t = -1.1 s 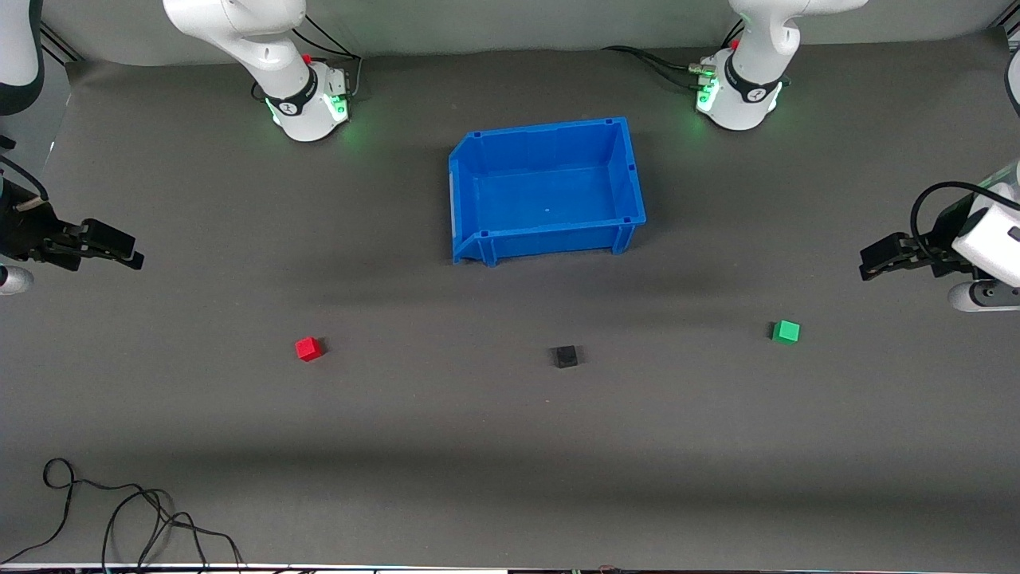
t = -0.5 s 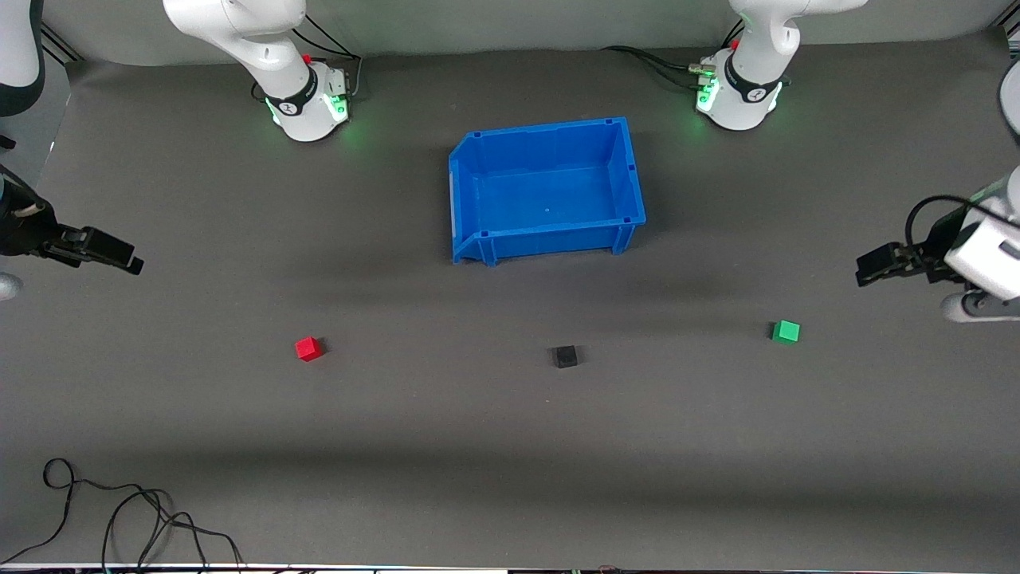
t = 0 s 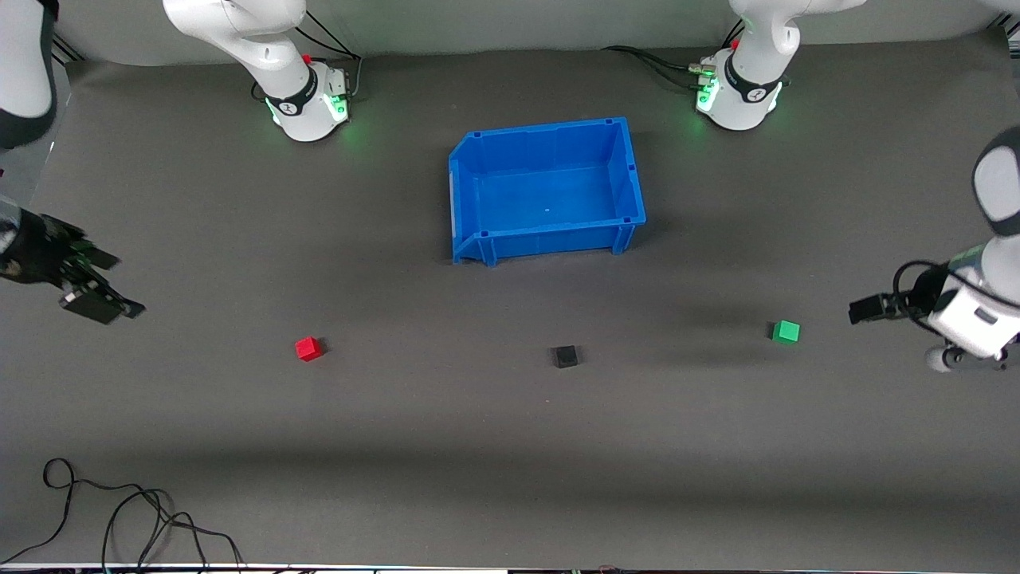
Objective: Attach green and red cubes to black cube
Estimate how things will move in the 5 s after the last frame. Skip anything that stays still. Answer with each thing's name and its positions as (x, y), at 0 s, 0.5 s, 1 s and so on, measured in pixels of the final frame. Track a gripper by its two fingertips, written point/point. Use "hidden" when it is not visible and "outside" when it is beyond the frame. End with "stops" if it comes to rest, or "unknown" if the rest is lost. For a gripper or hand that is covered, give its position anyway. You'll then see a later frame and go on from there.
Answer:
red cube: (309, 348) (309, 348) (309, 348) (309, 348) (310, 349) (309, 356) (337, 361) (403, 366) (453, 365) (490, 360) (526, 354)
green cube: (786, 332) (786, 332) (786, 332) (786, 332) (787, 333) (783, 339) (726, 341) (644, 347) (609, 352) (595, 354) (581, 356)
robot's left gripper: (853, 319)/(910, 313) (808, 349)/(857, 346) (788, 352)/(821, 356) (775, 340)/(805, 346) (775, 334)/(795, 338) (781, 345)/(797, 346) (727, 357)/(742, 347) (638, 361)/(645, 345) (605, 358)/(607, 341) (587, 367)/(586, 351) (582, 368)/(581, 351)
robot's right gripper: (118, 267)/(141, 312) (206, 308)/(223, 354) (278, 342)/(295, 381) (291, 343)/(308, 379) (301, 344)/(311, 366) (301, 351)/(308, 366) (325, 360)/(330, 377) (392, 362)/(393, 381) (470, 359)/(468, 377) (512, 353)/(512, 371) (529, 351)/(530, 368)

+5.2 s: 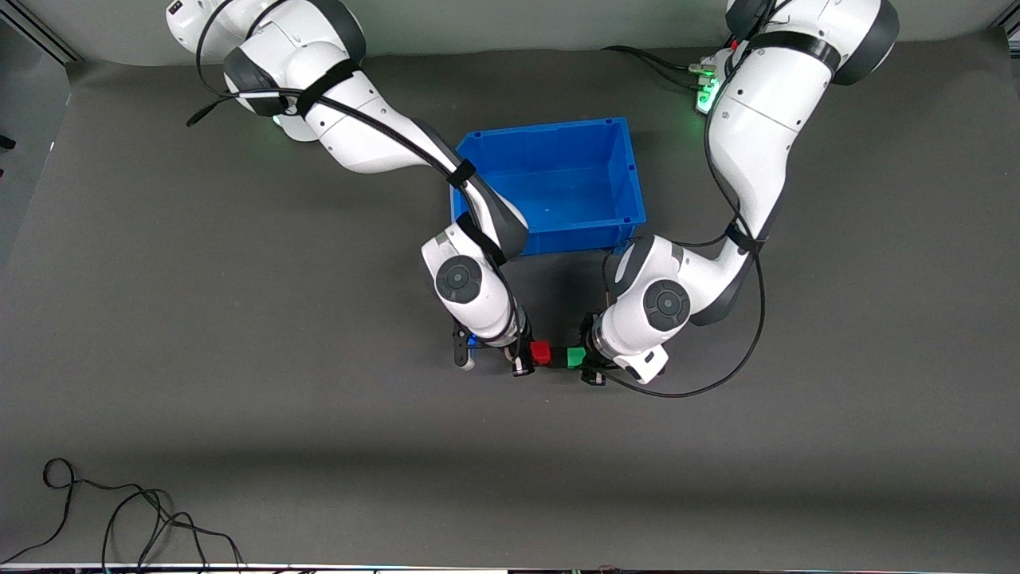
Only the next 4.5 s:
robot's left gripper: (576, 367)/(576, 351) (574, 368)/(574, 351) (569, 376)/(569, 340) (637, 392)/(653, 348) (746, 365)/(786, 338) (822, 317)/(879, 312) (842, 291)/(905, 293) (863, 274)/(930, 276) stops
robot's right gripper: (532, 347)/(534, 365) (532, 343)/(535, 369) (522, 339)/(529, 382) (412, 328)/(434, 373) (280, 299)/(316, 337) (162, 276)/(208, 305) (75, 265)/(133, 273) (66, 257)/(126, 261) (70, 249)/(130, 251) (75, 249)/(134, 251)

